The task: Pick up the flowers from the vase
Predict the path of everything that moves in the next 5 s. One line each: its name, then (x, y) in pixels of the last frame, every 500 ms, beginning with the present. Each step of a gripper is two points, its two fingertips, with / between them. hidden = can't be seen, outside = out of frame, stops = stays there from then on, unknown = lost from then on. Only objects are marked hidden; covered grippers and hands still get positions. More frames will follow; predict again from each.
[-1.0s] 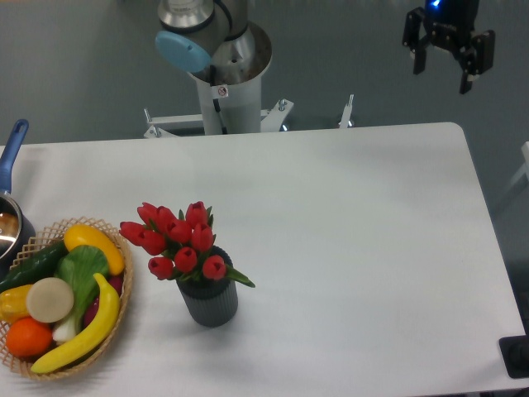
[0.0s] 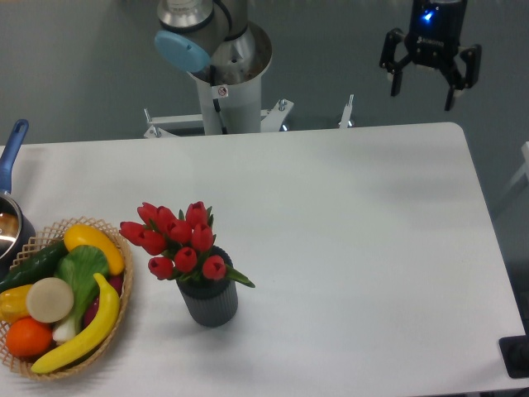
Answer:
gripper: (444, 109)/(394, 97) (401, 142)/(352, 128) (349, 167)/(301, 147) (310, 194)/(266, 168) (275, 225)/(239, 193) (256, 240)/(220, 206) (253, 252)/(218, 216) (237, 261)/(205, 224) (215, 267)/(186, 227) (206, 274)/(179, 233) (196, 273)/(174, 239)

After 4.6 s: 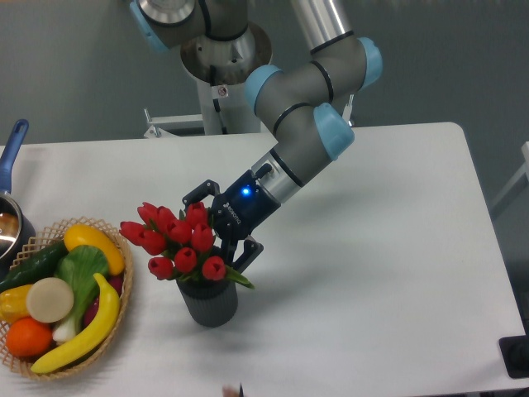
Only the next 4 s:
red tulip bouquet: (184, 247) (181, 243) (178, 238) (175, 234) (172, 221) (168, 202) (164, 166) (223, 137) (398, 111)
gripper: (203, 275)/(176, 234) (192, 271)/(174, 243) (193, 268)/(178, 247) (191, 259)/(175, 237) (192, 248)/(174, 227) (187, 232)/(167, 210) (176, 203)/(153, 180) (217, 183)/(188, 160) (399, 153)/(366, 139)

